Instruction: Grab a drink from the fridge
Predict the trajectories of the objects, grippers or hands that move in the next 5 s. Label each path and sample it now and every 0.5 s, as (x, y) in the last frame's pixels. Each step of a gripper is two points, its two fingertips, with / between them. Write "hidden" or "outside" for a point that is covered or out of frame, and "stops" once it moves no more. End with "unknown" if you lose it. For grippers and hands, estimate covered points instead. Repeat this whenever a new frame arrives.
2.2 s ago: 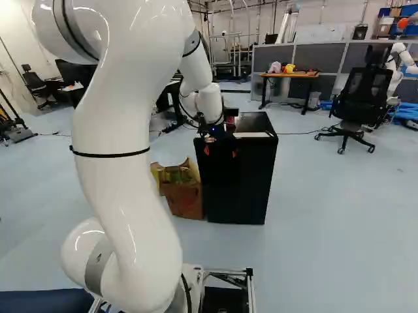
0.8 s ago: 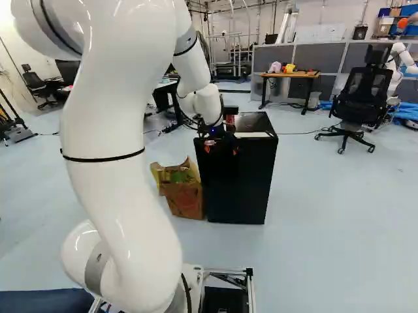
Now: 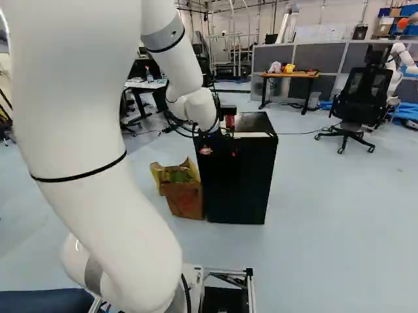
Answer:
robot gripper: (206, 151)/(233, 155) (205, 145)/(233, 149) (208, 134)/(235, 137) (212, 125)/(237, 128) (214, 121)/(239, 123) (215, 119)/(239, 120) (216, 118)/(240, 119) (216, 116)/(240, 117) (217, 116)/(241, 116) (219, 116)/(242, 117) (221, 116)/(244, 117)

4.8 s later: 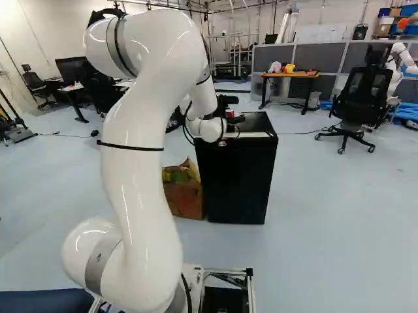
red soda can: (230, 119) (230, 119) (230, 119) (230, 119) (231, 117) (231, 112) (229, 112) (224, 114) (215, 118) (205, 127) (196, 138)
robot gripper: (220, 117)/(244, 117) (221, 116)/(245, 117) (222, 116)/(244, 117) (225, 116)/(236, 117) (226, 114)/(236, 115) (226, 110)/(236, 110) (224, 110)/(235, 110) (219, 112)/(230, 112) (211, 115)/(222, 116) (200, 124)/(212, 125) (190, 135)/(202, 136)

